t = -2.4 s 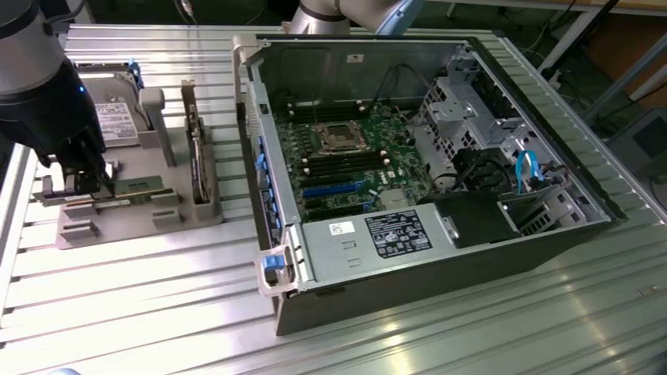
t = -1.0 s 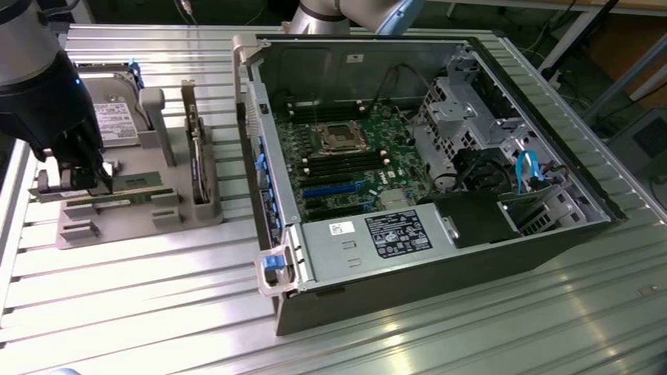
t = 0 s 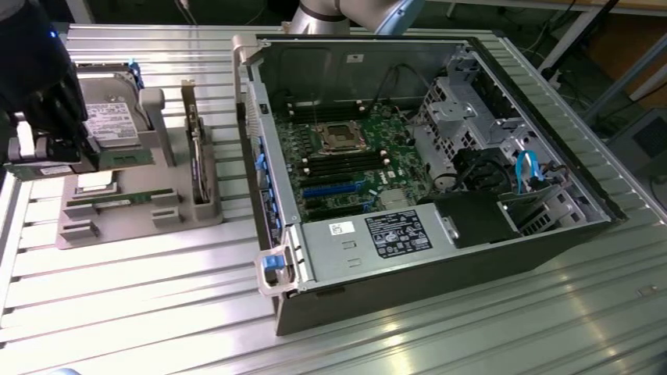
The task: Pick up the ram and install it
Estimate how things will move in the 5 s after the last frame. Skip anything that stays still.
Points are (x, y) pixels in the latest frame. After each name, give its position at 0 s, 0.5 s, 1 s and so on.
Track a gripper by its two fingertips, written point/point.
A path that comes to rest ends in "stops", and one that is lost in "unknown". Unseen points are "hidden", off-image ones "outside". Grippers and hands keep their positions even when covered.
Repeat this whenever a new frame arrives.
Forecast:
green RAM stick: (83, 164) (74, 152) (67, 141) (61, 130) (101, 124) (141, 118) (182, 112) (227, 106) (277, 99) (314, 96) (340, 94)
black robot gripper: (85, 170)/(84, 158) (77, 159)/(76, 147) (70, 148)/(69, 136) (64, 136)/(64, 125) (104, 130)/(103, 119) (143, 123)/(143, 113) (185, 117)/(184, 107) (231, 111)/(230, 100) (282, 103)/(281, 94) (320, 100)/(319, 90) (346, 98)/(345, 89)

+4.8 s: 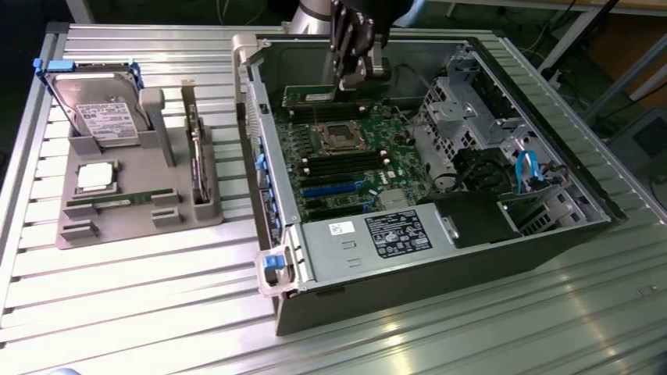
green RAM stick: (337, 94) (350, 93) (364, 92) (373, 92) (375, 90) (374, 87) (372, 84) (371, 81) (368, 78) stops
black robot gripper: (343, 98)/(342, 89) (355, 97)/(354, 88) (370, 96)/(369, 86) (379, 96)/(378, 86) (381, 94)/(380, 85) (379, 91)/(378, 82) (377, 88)/(376, 79) (374, 85)/(373, 76) (372, 83)/(371, 73) (369, 81)/(368, 72) (367, 80)/(366, 71)

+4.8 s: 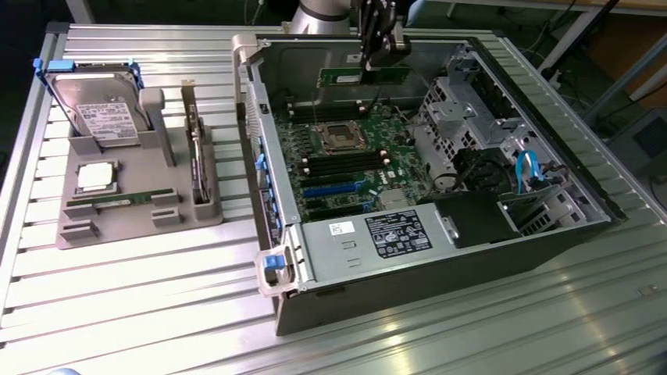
green RAM stick: (364, 76) (364, 76) (363, 79) (360, 85) (358, 91) (357, 98) (355, 105) (354, 112) (355, 117) (356, 119) (359, 123)
black robot gripper: (367, 80)/(366, 71) (367, 80)/(366, 71) (366, 83)/(365, 73) (364, 89)/(363, 79) (362, 95)/(361, 86) (360, 102)/(359, 93) (358, 108)/(357, 100) (356, 115)/(355, 107) (357, 120)/(356, 111) (360, 123)/(359, 114) (362, 126)/(361, 117)

